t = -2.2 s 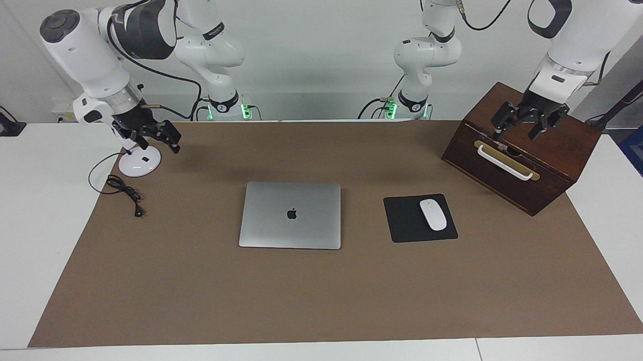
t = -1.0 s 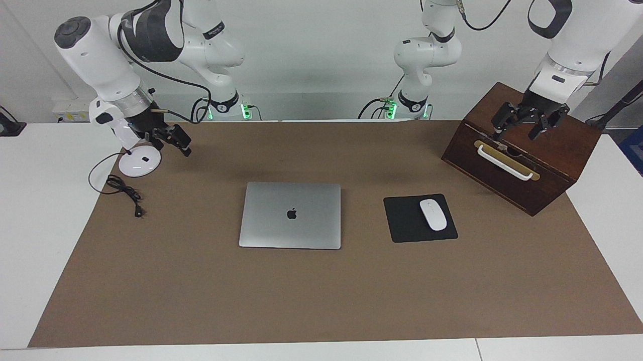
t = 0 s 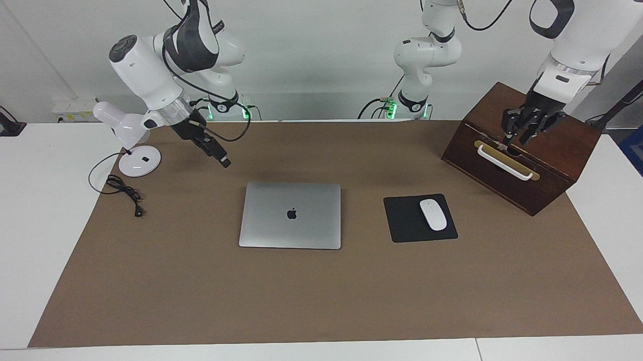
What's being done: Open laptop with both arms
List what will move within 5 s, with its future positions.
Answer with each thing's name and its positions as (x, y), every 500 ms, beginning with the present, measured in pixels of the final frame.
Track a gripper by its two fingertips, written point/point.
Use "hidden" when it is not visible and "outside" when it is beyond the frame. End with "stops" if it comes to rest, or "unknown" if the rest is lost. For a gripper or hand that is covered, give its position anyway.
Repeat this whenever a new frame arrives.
robot's left gripper: (508, 143)/(521, 142) (522, 152)/(522, 152) (522, 166)/(523, 166) (492, 183)/(492, 183) (460, 188)/(460, 188) (423, 192)/(423, 192) (393, 197)/(394, 197) (370, 191)/(370, 191) (352, 188)/(352, 188) (345, 186)/(345, 186) (343, 188)/(343, 188)
robot's right gripper: (214, 155)/(228, 165) (227, 154)/(238, 164) (250, 151)/(258, 160) (259, 148)/(266, 156) (264, 149)/(266, 155) (271, 152)/(273, 157) (272, 155)/(273, 161) (274, 158)/(274, 165) (275, 163)/(276, 170) (272, 174)/(273, 182) (270, 178)/(271, 186)

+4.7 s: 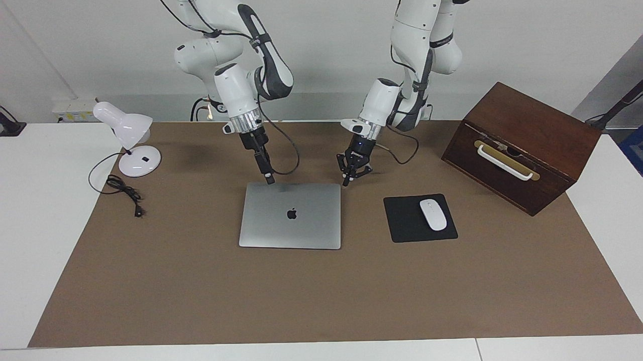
robot's left gripper: (344, 187)/(344, 187) (343, 189)/(343, 189) (341, 193)/(341, 193) (339, 196)/(339, 196) stops
robot's right gripper: (270, 176)/(270, 185) (270, 180)/(271, 189) (272, 181)/(272, 190) (272, 182)/(273, 191) (278, 182)/(280, 191) (289, 173)/(291, 183) (286, 175)/(288, 184) (285, 182)/(286, 191) (286, 183)/(287, 193) (289, 185)/(290, 194) (291, 188)/(292, 197)

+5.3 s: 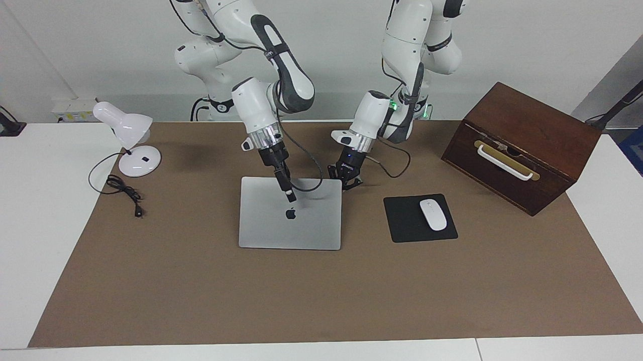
robot's left gripper: (335, 198)/(335, 198) (335, 198)/(335, 198) (335, 198)/(335, 198) (335, 198)/(335, 198) (335, 198)/(335, 198) (335, 198)/(335, 198) (335, 198)/(335, 198) (335, 198)/(335, 198) (335, 201)/(336, 201) (337, 201)/(337, 201) (354, 196)/(355, 196)
robot's right gripper: (292, 192)/(293, 201) (294, 196)/(295, 203) (294, 203)/(294, 210) (293, 211)/(292, 217) (289, 218)/(286, 224) (281, 226)/(277, 234) (286, 242)/(284, 251) (294, 240)/(292, 249) (315, 222)/(309, 232) (325, 211)/(319, 219) (321, 198)/(317, 201)

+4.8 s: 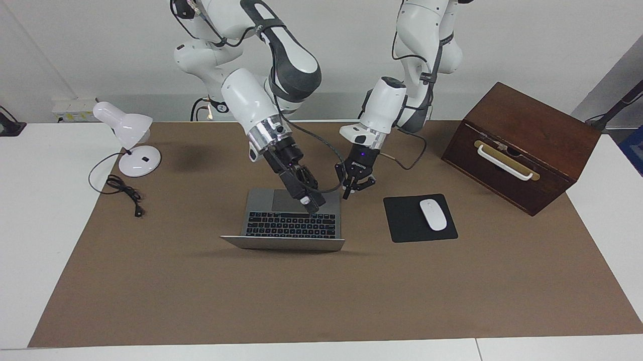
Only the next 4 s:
robot's left gripper: (345, 199)/(346, 199) (372, 190)/(372, 190) (421, 165)/(438, 169) (457, 152)/(489, 155) (483, 134)/(516, 136) (494, 118)/(527, 117) (492, 124)/(525, 123) stops
robot's right gripper: (321, 205)/(315, 212) (314, 199)/(318, 198) (297, 200)/(315, 195) (276, 191)/(303, 184) (240, 163)/(271, 157) (194, 134)/(227, 133) (151, 136)/(183, 142) (148, 136)/(178, 143) (142, 135)/(175, 139)

